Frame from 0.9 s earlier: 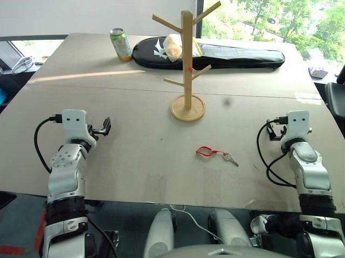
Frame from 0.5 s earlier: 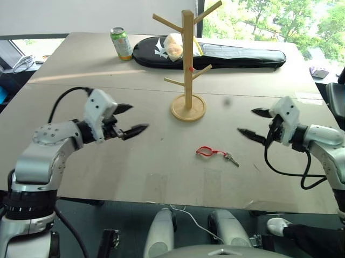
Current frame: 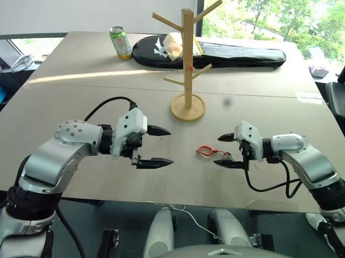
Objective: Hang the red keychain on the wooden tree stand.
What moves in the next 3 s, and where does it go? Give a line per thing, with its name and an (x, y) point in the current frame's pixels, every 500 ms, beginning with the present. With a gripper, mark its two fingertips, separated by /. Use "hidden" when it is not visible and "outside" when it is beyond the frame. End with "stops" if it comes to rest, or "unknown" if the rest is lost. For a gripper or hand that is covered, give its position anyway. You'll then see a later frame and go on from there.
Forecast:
red keychain with key: (216, 154) (213, 134) (211, 113) (209, 83) (205, 73) (198, 82) (197, 78)
left gripper: (171, 134)/(174, 162) (166, 116)/(173, 141) (160, 99)/(172, 121) (155, 75)/(172, 91) (154, 71)/(172, 85) stops
right gripper: (218, 139)/(213, 161) (216, 122)/(212, 138) (214, 105)/(211, 114) (210, 77)/(209, 80) (208, 67)/(205, 70) (202, 82)/(201, 85) (206, 76)/(201, 83)

